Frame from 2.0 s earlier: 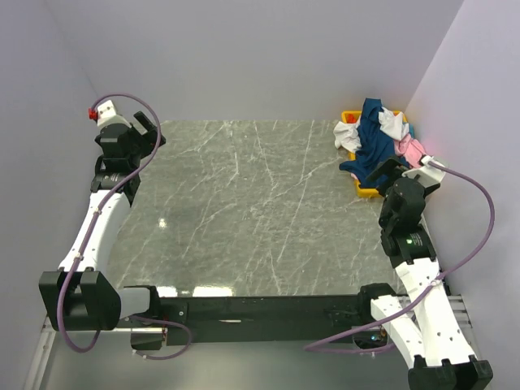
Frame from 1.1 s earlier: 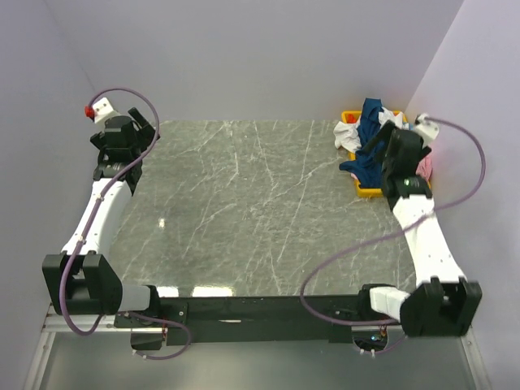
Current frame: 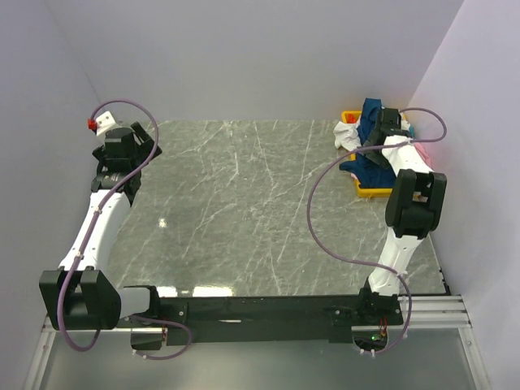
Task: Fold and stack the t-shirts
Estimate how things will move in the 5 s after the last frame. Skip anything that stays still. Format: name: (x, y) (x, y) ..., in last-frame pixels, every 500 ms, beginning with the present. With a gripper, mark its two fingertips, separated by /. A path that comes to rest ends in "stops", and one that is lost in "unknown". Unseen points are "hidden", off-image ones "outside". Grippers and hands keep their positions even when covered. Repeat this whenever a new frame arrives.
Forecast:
dark blue t-shirt: (374, 149) (375, 149) (339, 120) (301, 116) (262, 188) stops
robot's left gripper: (127, 160)/(151, 144) (131, 150)/(154, 135) (131, 143)/(155, 129) (128, 140)/(152, 127) (143, 155)/(167, 144) (180, 180)/(198, 171) (204, 193)/(221, 186) (199, 205)/(212, 200) (198, 208)/(208, 204) (206, 203)/(206, 203) (190, 177)/(190, 177)
robot's right gripper: (367, 158)/(379, 165) (375, 142)/(375, 142) (382, 72)/(382, 72) (306, 38)/(306, 38) (301, 149)/(320, 155) (284, 175)/(303, 175) (296, 187)/(315, 191) (303, 201)/(321, 205) (303, 201)/(322, 206) (311, 205)/(330, 210) (317, 221)/(334, 225)

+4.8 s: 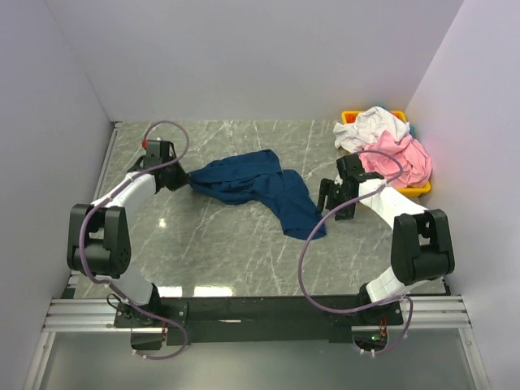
dark blue t-shirt: (262, 188) (261, 188) (261, 188) (232, 162) (231, 159) (236, 151) (254, 129) (253, 153) (251, 163) stops
robot's left gripper: (190, 181)/(190, 181) (190, 179)/(190, 179) (191, 179)/(191, 179) (156, 112)/(156, 112) (122, 84)/(122, 84) (140, 90)/(140, 90) (138, 75)/(138, 75) (168, 180)/(168, 180) (169, 172)/(169, 172) stops
robot's right gripper: (316, 213)/(334, 218) (314, 227)/(329, 230) (315, 232)/(317, 232) (320, 159)/(320, 159) (341, 122)/(341, 122) (336, 91)/(336, 91) (347, 61)/(347, 61) (318, 214)/(334, 221) (320, 211)/(330, 215) (314, 220)/(322, 222) (315, 220)/(321, 222)

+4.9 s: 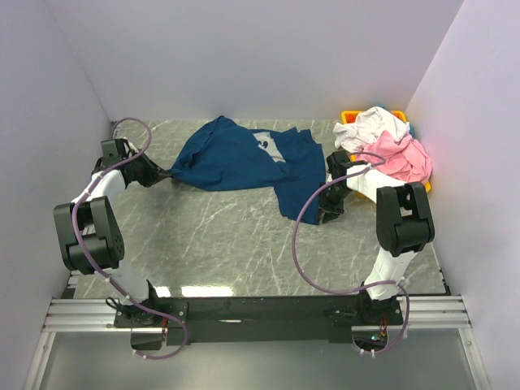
dark blue t-shirt: (251, 163) (251, 163) (247, 143) (244, 116) (261, 132) (259, 157) (259, 151) (260, 143) (258, 158) (256, 180) (253, 200)
robot's left gripper: (170, 174)/(170, 174) (171, 174)/(171, 174) (162, 130)/(162, 130) (119, 65)/(119, 65) (94, 62)/(94, 62) (151, 120)/(151, 120) (125, 99)/(125, 99) (108, 83)/(108, 83) (156, 147)/(171, 136) (173, 185)/(188, 175) (174, 192)/(187, 181)
robot's right gripper: (316, 220)/(322, 221) (314, 224)/(314, 224) (317, 156)/(317, 156) (361, 72)/(361, 72) outside (345, 70)/(345, 70) (398, 15)/(398, 15) (400, 9)/(400, 9) (320, 113)/(337, 121) (309, 164)/(327, 169) (306, 214)/(320, 217)

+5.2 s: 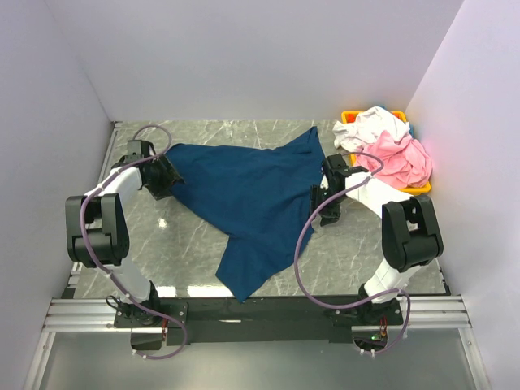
dark blue t-shirt: (253, 200) (253, 200) (253, 200) (255, 179) (257, 178) (257, 178) (257, 178) (253, 175) (245, 171) (252, 173) (254, 175)
robot's left gripper: (173, 193)/(185, 182) (173, 193)/(185, 182) (174, 195)/(184, 186) (177, 195)/(188, 188) (185, 199)/(196, 192) (197, 202)/(206, 197) (200, 200)/(204, 198) (198, 197)/(198, 197) (156, 163)/(156, 163) (148, 145)/(155, 139) (156, 175)/(170, 166)
robot's right gripper: (308, 222)/(320, 224) (306, 232)/(314, 233) (308, 229)/(308, 229) (339, 169)/(339, 169) (315, 192)/(327, 196) (308, 222)/(320, 225) (306, 230)/(314, 232) (308, 233)/(308, 233) (333, 189)/(333, 189) (338, 197)/(338, 197) (339, 200)/(339, 200)

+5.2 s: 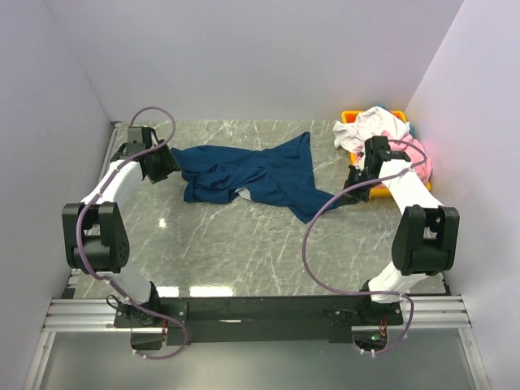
dark blue t-shirt: (255, 176) (255, 176) (255, 176) (255, 176) (255, 176) (254, 176) (256, 169) (259, 153) (259, 138) (268, 123) (285, 127)
robot's left gripper: (167, 176)/(180, 169) (187, 187)/(196, 183) (186, 191)/(195, 187) (187, 195)/(195, 192) (189, 196)/(190, 196) (174, 190)/(174, 190) (169, 153)/(169, 153) (150, 130)/(150, 130) (126, 105)/(126, 105) (107, 81)/(107, 81) (104, 68)/(104, 68)
robot's right gripper: (339, 204)/(339, 204) (338, 208)/(338, 208) (337, 211)/(337, 211) (337, 211)/(337, 211) (337, 211)/(337, 211) (339, 211)/(339, 211) (347, 170)/(347, 170) (376, 135)/(376, 135) (379, 120)/(379, 120) (424, 38)/(424, 38) outside

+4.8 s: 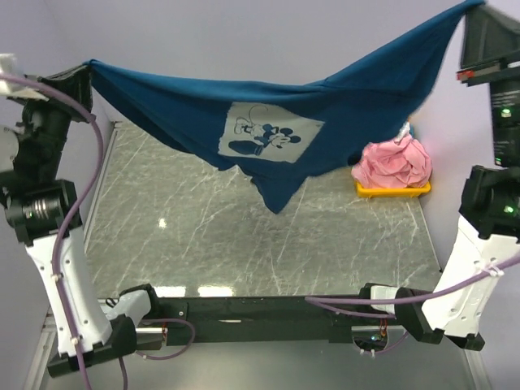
dark blue t-shirt: (282, 116) (266, 150) (239, 177) (239, 177) (239, 177) (239, 177) (239, 177) (239, 175) (255, 161) (264, 171) (261, 165)
robot's left gripper: (89, 64)/(89, 64) (143, 115)/(151, 110) (159, 159)/(173, 151) (164, 201)/(176, 191) (168, 203)/(178, 193) (173, 201)/(178, 196) (174, 199)/(175, 198) (172, 190)/(172, 190) (152, 157)/(152, 157) (157, 160)/(157, 160) (143, 142)/(143, 142)
robot's right gripper: outside (368, 37)/(368, 37) (328, 113)/(341, 124) (277, 180)/(293, 184) (252, 200)/(268, 198) (254, 208)/(270, 205) (265, 207)/(281, 204) (279, 203)/(279, 203) (346, 172)/(346, 172) (356, 188)/(356, 188) (350, 162)/(355, 164)

